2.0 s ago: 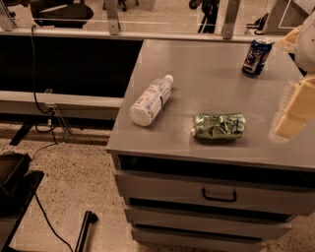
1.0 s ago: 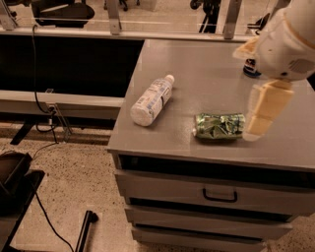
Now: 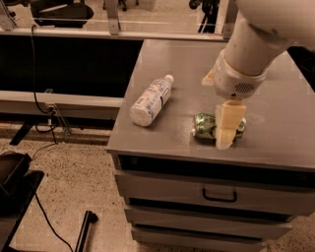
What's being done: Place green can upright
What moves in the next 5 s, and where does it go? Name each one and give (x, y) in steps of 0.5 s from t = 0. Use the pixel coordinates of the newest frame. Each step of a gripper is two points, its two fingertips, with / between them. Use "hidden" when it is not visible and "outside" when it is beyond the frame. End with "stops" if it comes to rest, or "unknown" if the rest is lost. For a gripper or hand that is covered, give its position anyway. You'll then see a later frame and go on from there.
green can: (219, 126) (219, 126) (219, 126) (223, 124) (235, 115) (241, 97) (242, 64) (242, 40) (246, 25) (247, 12) (246, 14)
robot gripper: (222, 146)/(204, 82) (217, 149)/(202, 94) (212, 145)/(202, 105) (213, 138)/(207, 109) (224, 127)/(218, 100) (231, 105)/(227, 80) (232, 69)/(231, 47) (232, 43)/(234, 21) (235, 23)/(237, 8) (235, 7)/(238, 0) (234, 9)/(237, 0)

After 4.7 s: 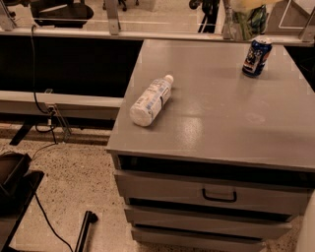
green can: (246, 10) (246, 16) (248, 26) (252, 39) (256, 51) (238, 73) (220, 76) (220, 75) (219, 75) (220, 73) (223, 71)
robot gripper: (233, 4)/(236, 0) (234, 11)/(238, 0) (239, 23)/(243, 8) (246, 37)/(249, 20) (253, 51)/(256, 32) (233, 77)/(237, 57) (214, 85)/(218, 64) (213, 83)/(218, 62) (212, 82)/(217, 62) (213, 80)/(218, 61) (215, 76)/(220, 60)

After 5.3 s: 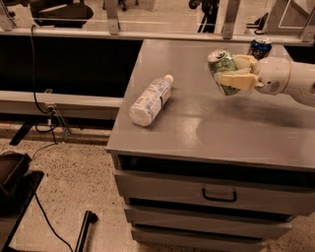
green can: (224, 72) (227, 79) (237, 83) (249, 86) (257, 89) (263, 94) (269, 97) (277, 100) (284, 103) (289, 105) (289, 105)
robot gripper: (216, 78)/(222, 61) (218, 84)/(225, 66) (227, 88)/(234, 70) (240, 91)/(247, 73) (247, 94)/(254, 76) (254, 98)/(261, 81) (260, 101)/(267, 84) (268, 104)/(276, 87) (274, 106)/(283, 90) (280, 107)/(288, 92) (281, 107)/(290, 93)

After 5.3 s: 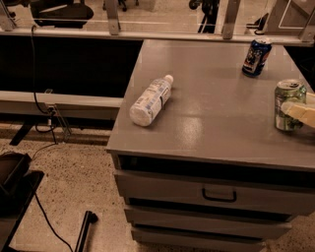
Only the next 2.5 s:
green can: (290, 105) (291, 106) (288, 104) (263, 101) (254, 99) (254, 99)
robot gripper: (283, 107)/(291, 94) (284, 109)/(292, 94) (292, 120)/(294, 91) (302, 129)/(301, 89) (305, 132)/(303, 89) (302, 132)/(299, 85)

